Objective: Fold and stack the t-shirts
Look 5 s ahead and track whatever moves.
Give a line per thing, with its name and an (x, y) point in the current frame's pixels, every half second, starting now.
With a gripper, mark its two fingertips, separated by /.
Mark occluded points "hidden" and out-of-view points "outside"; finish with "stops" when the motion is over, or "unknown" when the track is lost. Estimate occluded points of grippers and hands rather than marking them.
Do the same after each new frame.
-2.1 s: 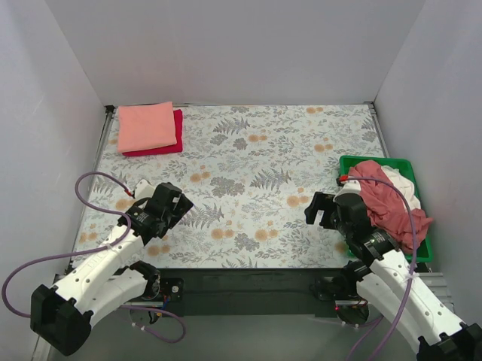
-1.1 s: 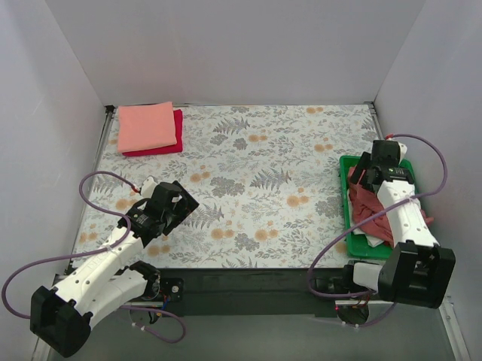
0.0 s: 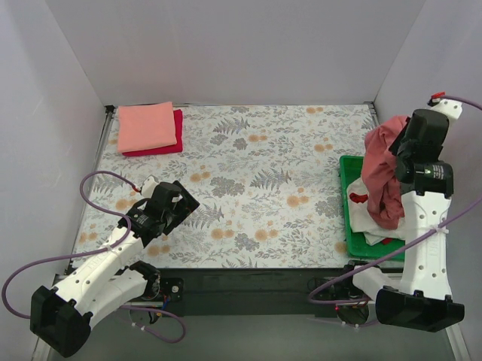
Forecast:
dusty red t-shirt: (386, 171) (327, 112) (254, 148) (249, 199) (249, 199) (248, 199) (248, 199) (247, 199) (246, 195) (240, 177) (232, 168)
robot's left gripper: (177, 221)/(197, 202) (176, 221)/(196, 202) (169, 222)/(189, 202) (174, 229)/(194, 210) (191, 222)/(207, 208) (203, 215)/(212, 207) (209, 209)/(210, 209) (206, 195)/(207, 195) (202, 188)/(203, 187) (153, 130)/(154, 129) (44, 145)/(44, 144)
robot's right gripper: (406, 141)/(406, 141) (336, 83)/(336, 83) (278, 150)/(293, 145) (293, 176)/(316, 171) (256, 224)/(275, 214) (257, 214)/(277, 209) (263, 211)/(284, 207) (280, 191)/(301, 191) (292, 186)/(292, 186) (326, 135)/(326, 135) (400, 112)/(400, 112)

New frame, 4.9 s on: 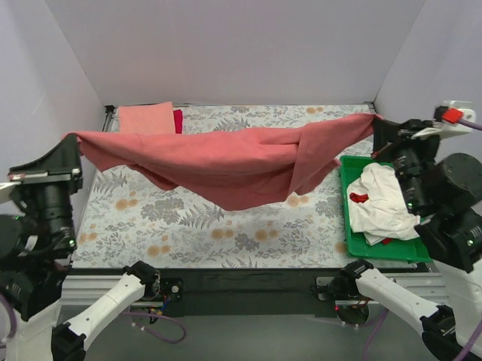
dusty red t-shirt: (230, 159) (242, 194) (264, 205) (264, 205) (264, 205) (264, 205) (264, 205) (263, 200) (257, 188) (217, 165) (212, 203)
robot's left gripper: (73, 133)/(73, 131) (82, 128)/(82, 127) (171, 183)/(172, 182) (173, 183)/(174, 182) (176, 187)/(177, 185) (176, 186)/(177, 185) (174, 188)/(175, 187) (172, 183)/(173, 182) (162, 118)/(163, 116) (82, 80)/(83, 79) outside
robot's right gripper: (375, 117)/(375, 117) (369, 107)/(369, 107) (300, 157)/(314, 155) (269, 188)/(291, 178) (248, 269)/(265, 252) (253, 260)/(265, 251) (261, 256)/(262, 255) (276, 220)/(276, 220) (319, 128)/(319, 128) (371, 102)/(371, 102) (400, 122)/(400, 122)

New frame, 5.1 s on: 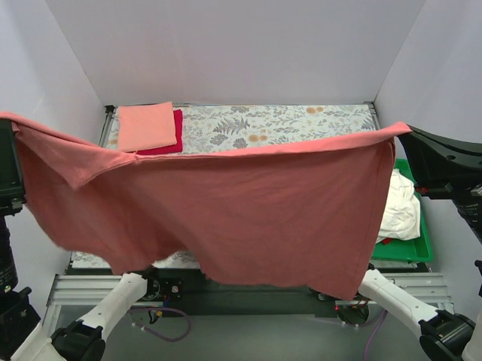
dusty red t-shirt: (211, 211) (229, 219) (241, 224) (241, 223) (241, 223) (244, 207) (248, 187) (250, 181) stops
robot's left gripper: (3, 108)/(4, 109) (146, 66)/(148, 65) (184, 144)/(205, 136) (177, 155)/(198, 144) (189, 172)/(208, 161) (197, 153)/(216, 144) (205, 133)/(224, 126) (207, 126)/(224, 117) (205, 118)/(226, 107) (191, 223)/(214, 209) (182, 268)/(207, 257)
robot's right gripper: (399, 121)/(399, 121) (340, 97)/(340, 97) (307, 144)/(331, 142) (298, 153)/(320, 152) (293, 174)/(314, 175) (296, 160)/(316, 162) (298, 143)/(318, 145) (300, 136)/(319, 138) (310, 132)/(333, 134) (311, 186)/(334, 189) (310, 191)/(333, 194)

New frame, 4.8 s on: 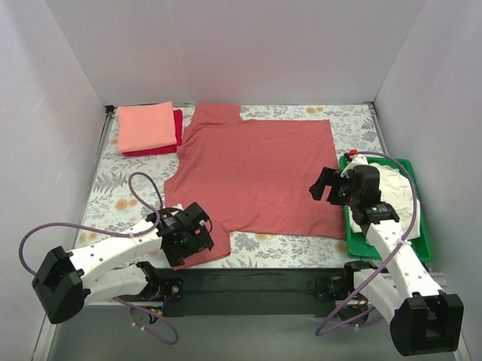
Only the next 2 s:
robot's left gripper: (184, 262)/(209, 249) (181, 266)/(201, 257) (188, 262)/(192, 260) (188, 260)/(189, 259) (189, 255)/(190, 254)
robot's right gripper: (311, 188)/(333, 191) (310, 192)/(333, 195) (310, 193)/(333, 196) (299, 225)/(321, 226) (301, 228)/(322, 235)

